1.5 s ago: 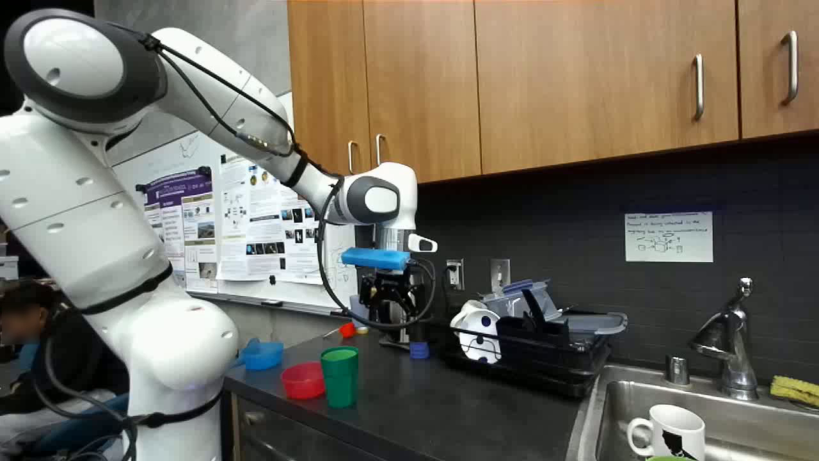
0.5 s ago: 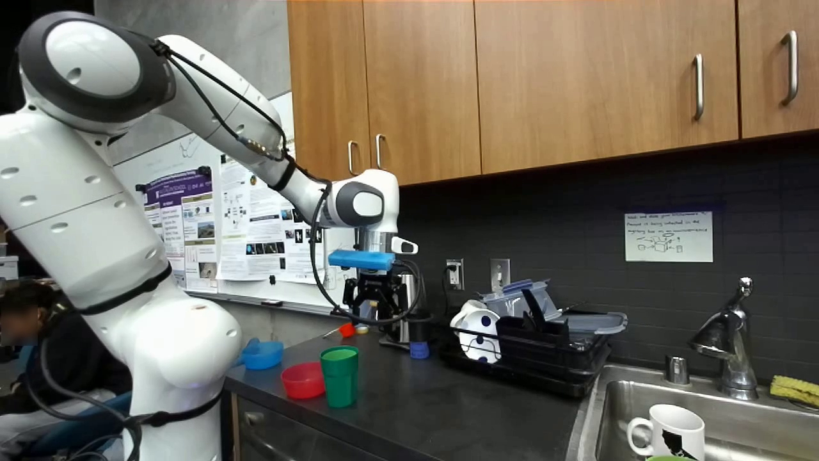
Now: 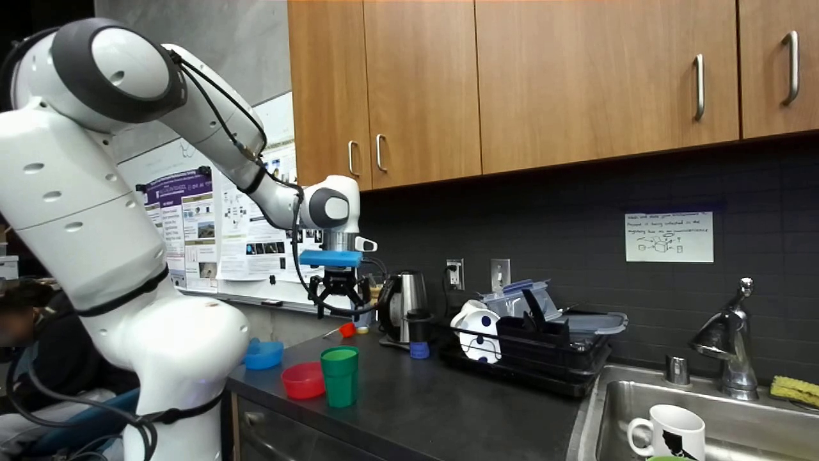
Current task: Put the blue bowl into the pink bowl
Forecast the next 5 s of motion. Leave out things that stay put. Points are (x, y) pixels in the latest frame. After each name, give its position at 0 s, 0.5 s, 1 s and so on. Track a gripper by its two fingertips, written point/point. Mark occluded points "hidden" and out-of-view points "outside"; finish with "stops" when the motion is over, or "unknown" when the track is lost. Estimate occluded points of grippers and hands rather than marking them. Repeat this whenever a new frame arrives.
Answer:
gripper: (355, 323)/(322, 320) (324, 323)/(292, 322) (308, 337)/(277, 335) (288, 350)/(259, 346) (288, 353)/(261, 348) (285, 365)/(265, 361) (274, 365)/(269, 364) (272, 359)/(270, 359) (277, 359)/(276, 359) (285, 360)/(284, 359) (296, 354)/(295, 353)

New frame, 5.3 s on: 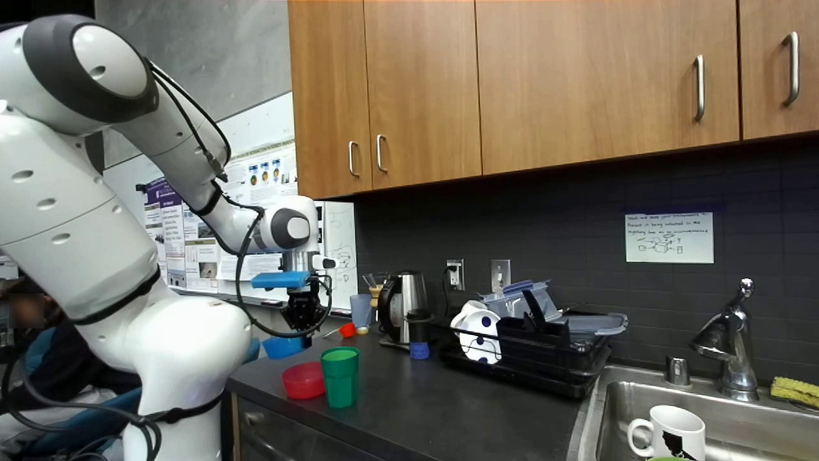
blue bowl: (282, 344) (288, 351) (293, 358) (298, 365) (297, 372) (293, 373) stops
gripper: (308, 348)/(307, 348) (315, 351)/(314, 351) (322, 356)/(320, 356) (324, 365)/(322, 365) (322, 372)/(320, 372) (317, 370)/(310, 369) (317, 367)/(294, 365) (314, 359)/(285, 357) (310, 352)/(280, 351) (301, 352)/(271, 352) (294, 357)/(264, 356)

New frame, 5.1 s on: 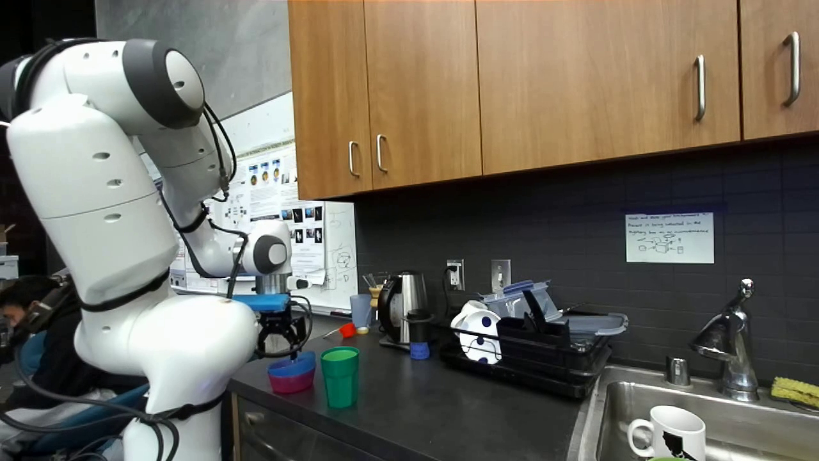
gripper: (293, 359)/(264, 359) (288, 369)/(276, 368) (286, 366)/(286, 366) (292, 364)/(292, 364) (297, 366)/(297, 366) (301, 371)/(301, 371) (312, 375)/(312, 375) (312, 380)/(312, 380) (307, 377)/(306, 377) (298, 368)/(298, 368) (286, 353)/(286, 353)

